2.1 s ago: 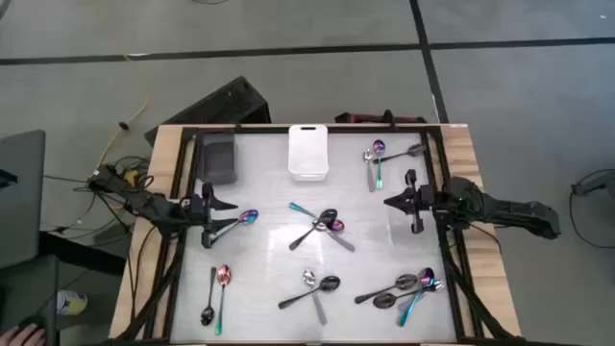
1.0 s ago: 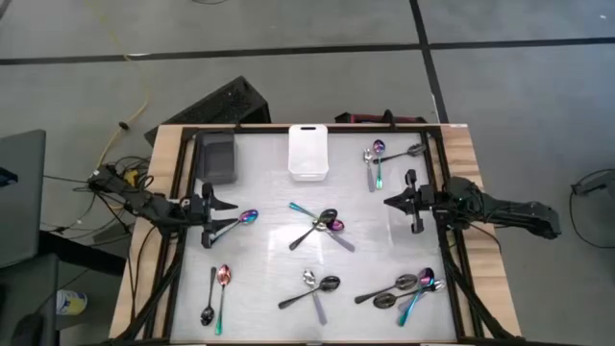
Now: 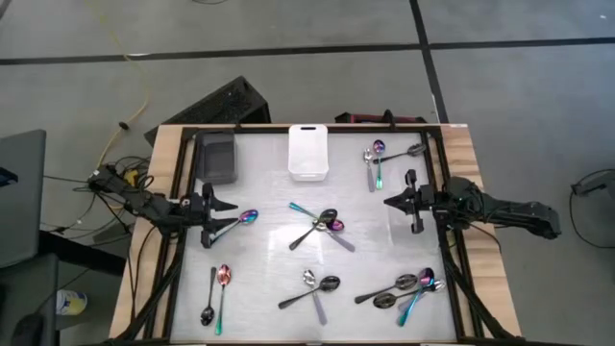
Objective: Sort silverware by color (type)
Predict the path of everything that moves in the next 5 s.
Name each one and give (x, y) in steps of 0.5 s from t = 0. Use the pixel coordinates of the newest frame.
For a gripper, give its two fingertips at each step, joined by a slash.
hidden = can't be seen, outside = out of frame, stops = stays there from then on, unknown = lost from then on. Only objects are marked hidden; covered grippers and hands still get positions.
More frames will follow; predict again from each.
iridescent spoon: (379, 161) (379, 161) (379, 161) (379, 161) (379, 161) (379, 161) (380, 163) (375, 157) (380, 179) (394, 224) (410, 216)
black spoon: (402, 154) hidden hidden hidden hidden hidden (406, 167) stops
robot's left gripper: (238, 208)/(238, 219) (232, 189)/(235, 197) (234, 180)/(238, 187) (238, 178)/(242, 186) (238, 179)/(242, 186) (239, 179)/(242, 186) (239, 179)/(242, 186) (239, 180)/(243, 187) (239, 181)/(243, 188) (242, 188)/(245, 196) (241, 187)/(245, 194)
robot's right gripper: (384, 202)/(384, 201) (384, 201)/(384, 200) (385, 156)/(386, 155) (382, 146)/(392, 143) (372, 159)/(383, 155) (373, 162)/(384, 158) (376, 163)/(380, 161) (377, 150)/(378, 149) (357, 188)/(358, 187) (393, 221)/(394, 221) (410, 215)/(412, 215)

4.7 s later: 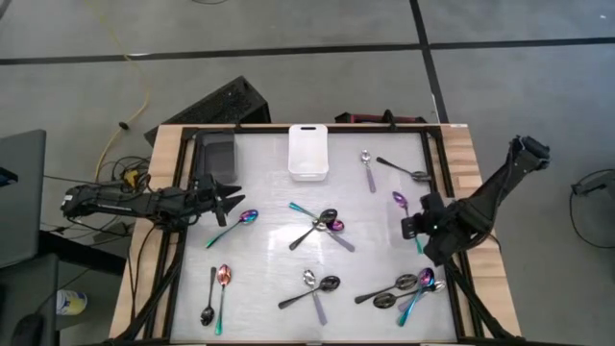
robot's left gripper: (242, 188)/(245, 196) (241, 187)/(245, 194) (241, 187)/(245, 194) (241, 188)/(245, 195) (241, 188)/(245, 195) (241, 189)/(245, 196) (241, 189)/(245, 196) (243, 195)/(246, 202) (246, 218)/(243, 226) (255, 241)/(251, 251) (262, 244)/(262, 254)
robot's right gripper: (407, 216)/(409, 216) (411, 212)/(412, 211) (409, 214)/(411, 213) (409, 217)/(413, 215) (404, 217)/(409, 214) (373, 229)/(376, 226) (351, 263)/(353, 258) (359, 281)/(361, 277) (363, 286)/(365, 282) (363, 286)/(365, 281) (358, 277)/(360, 272)

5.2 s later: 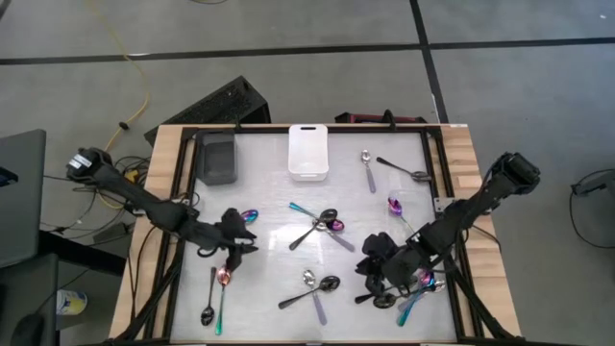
iridescent spoon: (234, 227) (234, 227) (235, 226) (235, 224) (238, 221) (251, 214) (262, 222) stops
robot's left gripper: (257, 238)/(259, 248) (233, 214)/(238, 223) (237, 220)/(241, 229) (238, 223)/(240, 227) (247, 219)/(248, 220) (261, 215)/(261, 216) (265, 224)/(265, 225) stops
robot's right gripper: (355, 270)/(356, 265) (347, 254)/(349, 249) (345, 250)/(347, 246) (345, 250)/(347, 245) (344, 250)/(346, 245) (339, 239)/(341, 234) (313, 236)/(314, 230) (286, 227)/(287, 221) (262, 235)/(263, 221) (262, 252)/(259, 233) (260, 248)/(257, 229)

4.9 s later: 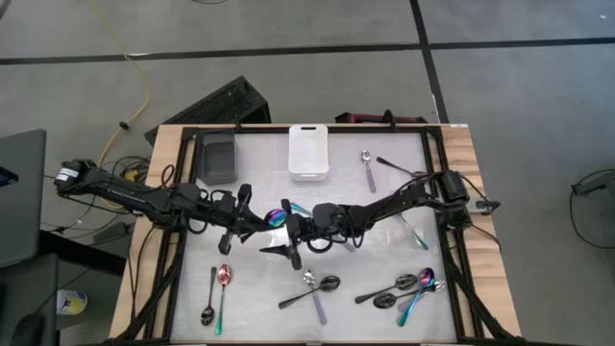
iridescent spoon: (264, 226) (261, 222) (266, 219) (299, 220) (331, 221) (384, 216) (411, 218) (408, 221) stops
robot's left gripper: (269, 225)/(268, 226) (268, 224)/(268, 225) (267, 221)/(267, 222) (268, 221)/(268, 222) (271, 220)/(270, 225) (270, 220)/(269, 228) (270, 219)/(269, 227) (271, 217)/(270, 224) (272, 211)/(271, 218) (287, 224)/(288, 231) (313, 230)/(314, 237)
robot's right gripper: (260, 248)/(258, 229) (259, 247)/(257, 228) (257, 238)/(257, 219) (268, 230)/(268, 230) (320, 234)/(320, 233) (412, 215)/(413, 215) (413, 225)/(413, 224) (412, 226)/(416, 224) (408, 228)/(414, 223) (381, 229)/(385, 225) (380, 229)/(384, 225)

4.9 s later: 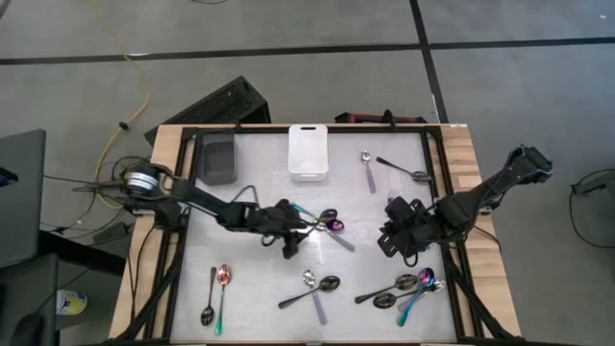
black spoon: (315, 228) (319, 227) (307, 227) (300, 225) (295, 226) (287, 212) (254, 170) (213, 140) (211, 152) (212, 155) (213, 158)
robot's left gripper: (309, 229)/(310, 235) (313, 231)/(315, 237) (303, 230)/(304, 237) (299, 221)/(301, 228) (296, 222)/(298, 225) (300, 211)/(300, 211) (250, 154)/(250, 154) (217, 142)/(217, 142) (220, 149)/(220, 149) stops

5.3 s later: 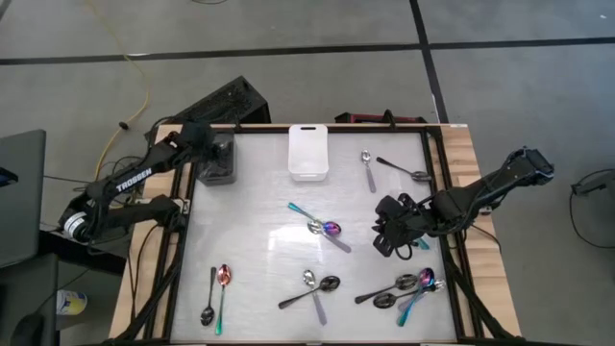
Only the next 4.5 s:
robot's left gripper: (217, 149)/(220, 151) (233, 157)/(235, 158) (265, 208)/(266, 211) (288, 259)/(287, 263) (312, 245)/(310, 254) (288, 212)/(288, 222) (286, 209)/(286, 220) (286, 211)/(287, 220) (281, 212)/(282, 222) (281, 213)/(282, 222)
robot's right gripper: (372, 228)/(376, 223) (371, 232)/(374, 227) (361, 234)/(365, 229) (359, 236)/(362, 231) (351, 243)/(354, 237) (334, 247)/(337, 240) (327, 246)/(333, 235) (326, 235)/(326, 234) (319, 205)/(319, 205) (319, 242)/(321, 234)

